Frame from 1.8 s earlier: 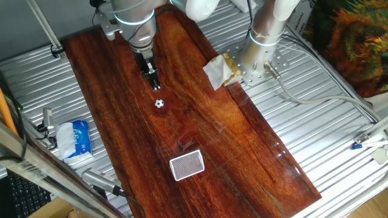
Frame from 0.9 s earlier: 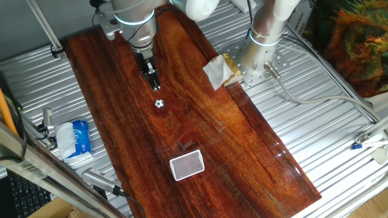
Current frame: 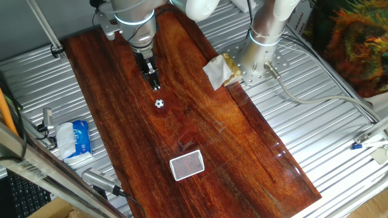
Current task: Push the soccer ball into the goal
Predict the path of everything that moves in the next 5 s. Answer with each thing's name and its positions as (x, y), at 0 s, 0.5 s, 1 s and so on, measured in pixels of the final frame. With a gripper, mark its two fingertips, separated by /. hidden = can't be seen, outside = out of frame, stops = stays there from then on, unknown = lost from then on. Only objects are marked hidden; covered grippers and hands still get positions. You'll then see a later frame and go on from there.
gripper: (154, 89)/(143, 69) (154, 87)/(143, 72) (151, 83)/(147, 78) (149, 81)/(149, 81) (149, 80)/(149, 80) (149, 80)/(149, 80) (149, 79)/(149, 79) (148, 76)/(148, 76) (143, 85)/(143, 85) (139, 91)/(139, 91) (141, 93)/(141, 93)

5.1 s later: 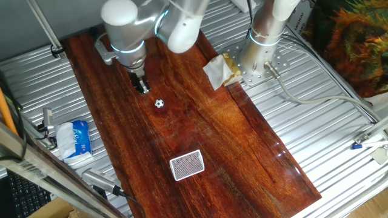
small black-and-white soccer ball: (159, 104) (159, 104) (159, 104) (159, 104) (159, 104) (159, 104) (159, 104) (159, 107) (159, 111) (159, 115) (158, 115)
gripper: (142, 93)/(142, 93) (148, 95)/(148, 95) (152, 94)/(152, 94) (152, 94)/(152, 94) (152, 94)/(152, 94) (152, 94)/(152, 94) (153, 97)/(153, 97) (154, 104)/(154, 104) (152, 102)/(152, 102) (153, 107)/(153, 107) (153, 109)/(153, 109)

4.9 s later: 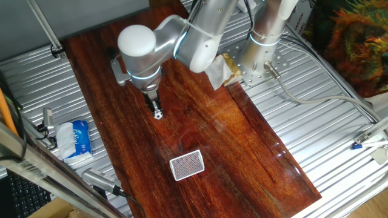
small black-and-white soccer ball: (158, 114) (159, 118) (162, 122) (167, 126) (166, 123) (163, 126) (160, 128) stops
gripper: (153, 109)/(153, 109) (154, 112)/(154, 112) (155, 117)/(155, 117) (155, 118)/(155, 118) (155, 114)/(155, 114) (155, 116)/(155, 116) (155, 116)/(155, 116) (155, 116)/(155, 116) stops

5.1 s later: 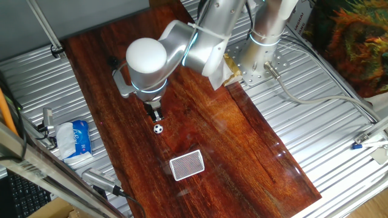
small black-and-white soccer ball: (158, 129) (158, 129) (158, 129) (158, 129) (158, 129) (158, 129) (158, 129) (161, 135) (161, 145) (160, 157) (154, 163)
gripper: (152, 115)/(152, 115) (152, 114)/(152, 114) (152, 115)/(152, 115) (149, 113)/(149, 113) (149, 115)/(149, 115) (150, 120)/(150, 120) (152, 123)/(152, 123) (154, 130)/(154, 130) (155, 138)/(155, 138) stops

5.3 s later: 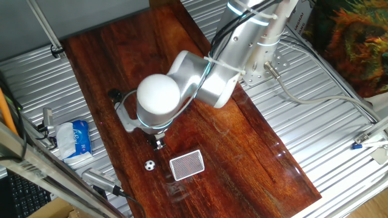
gripper: (149, 140)/(149, 140) (150, 139)/(150, 139) (150, 140)/(150, 140) (150, 140)/(150, 140) (150, 139)/(150, 139) (148, 138)/(148, 138) (145, 137)/(145, 137) (136, 141)/(136, 141) (131, 147)/(131, 147) (134, 153)/(134, 153) (138, 154)/(138, 154)

